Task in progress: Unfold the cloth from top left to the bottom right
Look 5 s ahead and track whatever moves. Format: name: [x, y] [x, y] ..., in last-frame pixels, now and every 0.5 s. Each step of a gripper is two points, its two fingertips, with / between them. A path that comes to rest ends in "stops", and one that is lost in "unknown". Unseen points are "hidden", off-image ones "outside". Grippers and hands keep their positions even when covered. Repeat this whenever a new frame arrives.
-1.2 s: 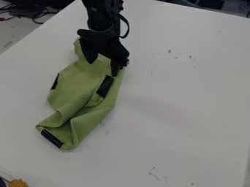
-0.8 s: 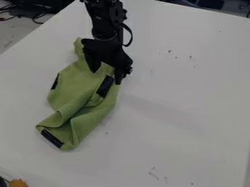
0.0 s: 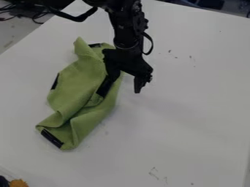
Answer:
robot gripper: [112, 81]/[137, 93] [105, 81]/[129, 90] [101, 79]/[125, 88] [98, 76]/[121, 85] [94, 74]/[117, 84] [90, 71]/[114, 81] [87, 65]/[109, 73] [86, 66]/[102, 71] [85, 71]/[93, 73] [97, 69]/[102, 70] [121, 66]/[126, 67]

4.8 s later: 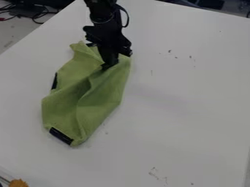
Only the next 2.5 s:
green cloth: [86, 91] [93, 90] [101, 90] [109, 90] [116, 90] [123, 90]
robot gripper: [109, 65]/[114, 66] [138, 68]/[143, 69] [159, 75]/[164, 76] [175, 78]/[180, 79] [194, 80]/[207, 83] [210, 81]/[232, 86]

